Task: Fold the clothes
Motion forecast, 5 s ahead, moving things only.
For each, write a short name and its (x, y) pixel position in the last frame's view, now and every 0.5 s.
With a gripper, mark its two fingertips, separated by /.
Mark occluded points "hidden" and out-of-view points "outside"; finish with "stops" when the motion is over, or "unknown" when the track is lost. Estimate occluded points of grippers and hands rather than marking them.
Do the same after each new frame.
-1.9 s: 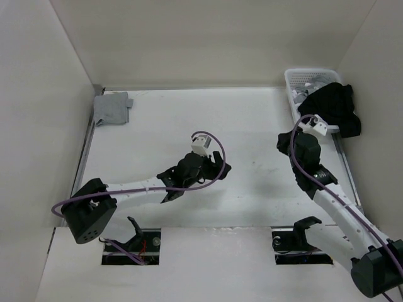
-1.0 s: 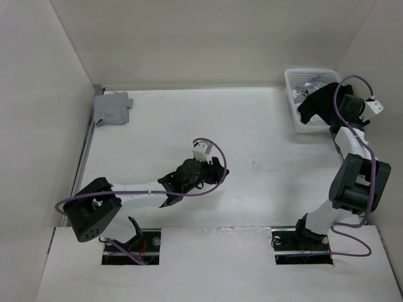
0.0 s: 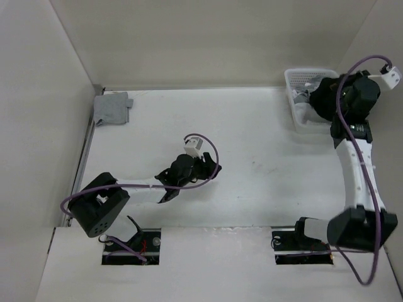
black tank top: (332, 99) (247, 137) (210, 152) (205, 152) stops
robot's left gripper: (211, 165)/(220, 166) (184, 150)/(192, 147) (166, 155)/(173, 150) (163, 168)/(171, 162) (168, 163)/(172, 159) (170, 162)/(172, 160) stops
robot's right gripper: (343, 72)/(343, 72) (293, 33)/(293, 33) (227, 101)/(227, 101) (244, 112)/(251, 115) (232, 136)/(238, 138) (221, 127)/(226, 128) (225, 135)/(228, 136) (224, 133)/(229, 135) stops

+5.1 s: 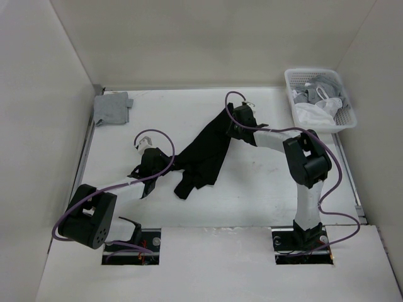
black tank top: (205, 152) (205, 152) (205, 152) (205, 152) (206, 151) (208, 148) stops
robot's left gripper: (171, 162)/(173, 160) (171, 162)/(174, 160) (171, 162)/(174, 160) (171, 162)/(174, 160) (173, 122)/(174, 121) (133, 80)/(134, 78) (139, 161)/(143, 157) (161, 164)/(167, 160) (164, 153)/(171, 151) (163, 154)/(170, 152) (164, 155)/(167, 154)
robot's right gripper: (227, 132)/(229, 133) (225, 130)/(227, 131) (224, 133)/(225, 133) (225, 132)/(225, 132) (230, 86)/(230, 86) (270, 72)/(270, 72) (244, 185)/(244, 185) (245, 183)/(245, 183) (242, 182)/(242, 182) stops

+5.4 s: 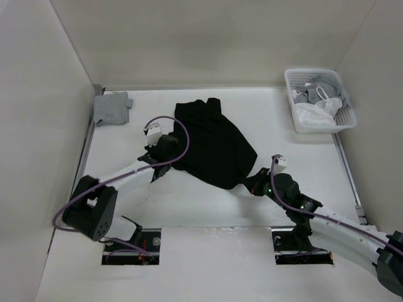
black tank top: (209, 145) (208, 135) (218, 129) (206, 141) (205, 108) (206, 98) (208, 114) (210, 130) (211, 125) stops
robot's left gripper: (160, 154)/(162, 153) (132, 109)/(133, 108) (96, 54)/(98, 53) (135, 70)/(137, 69) (112, 34)/(114, 32) (143, 149)/(144, 148) (146, 178)/(147, 177) (154, 106)/(155, 105) (156, 108)/(162, 104) (153, 154)/(160, 147) (160, 146)/(162, 144)
robot's right gripper: (241, 180)/(241, 180) (273, 124)/(273, 124) (336, 44)/(336, 44) (252, 48)/(252, 48) (282, 17)/(282, 17) (255, 166)/(255, 166) (246, 213)/(246, 213) (263, 120)/(263, 120) (256, 103)/(263, 109) (249, 146)/(251, 147) (253, 157)/(258, 160)

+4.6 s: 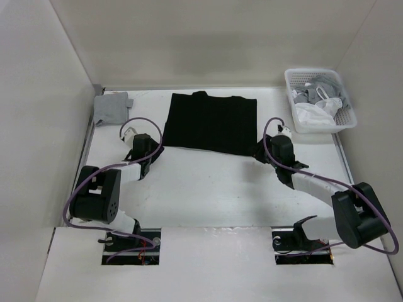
black tank top: (212, 123) (212, 123) (212, 123) (212, 123) (212, 123) (212, 123) (209, 128) (202, 157) (209, 170) (208, 158) (207, 163)
robot's left gripper: (154, 153)/(161, 146) (160, 145)/(161, 144) (158, 143)/(159, 141) (159, 146)/(162, 140) (161, 145)/(162, 144) (161, 144)/(162, 143) (157, 147)/(157, 145) (129, 128)/(130, 128) (148, 132)/(149, 131) (156, 119)/(157, 117) (148, 154)/(148, 153)
robot's right gripper: (249, 148)/(251, 149) (253, 157)/(258, 160) (253, 155)/(258, 160) (253, 155)/(258, 159) (254, 155)/(258, 159) (253, 153)/(254, 155) (257, 152)/(257, 152) (276, 148)/(276, 148) (266, 129)/(266, 129) (256, 119)/(256, 119) (265, 156)/(265, 156)

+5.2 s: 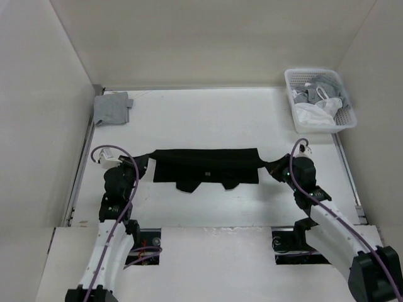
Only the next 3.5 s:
black tank top: (207, 167) (205, 171) (212, 170) (219, 169) (220, 169) (208, 170) (204, 169) (204, 169)
robot's left gripper: (146, 156)/(147, 155) (143, 173)/(146, 169) (158, 164)/(162, 160) (169, 155)/(173, 152) (178, 154)/(182, 151) (165, 146)/(169, 143) (172, 153)/(176, 151) (165, 166)/(173, 162)
robot's right gripper: (265, 163)/(265, 163) (258, 176)/(264, 181) (250, 166)/(254, 169) (253, 168)/(253, 168) (251, 149)/(251, 149) (191, 154)/(194, 154) (205, 163)/(205, 163) (247, 168)/(251, 169)

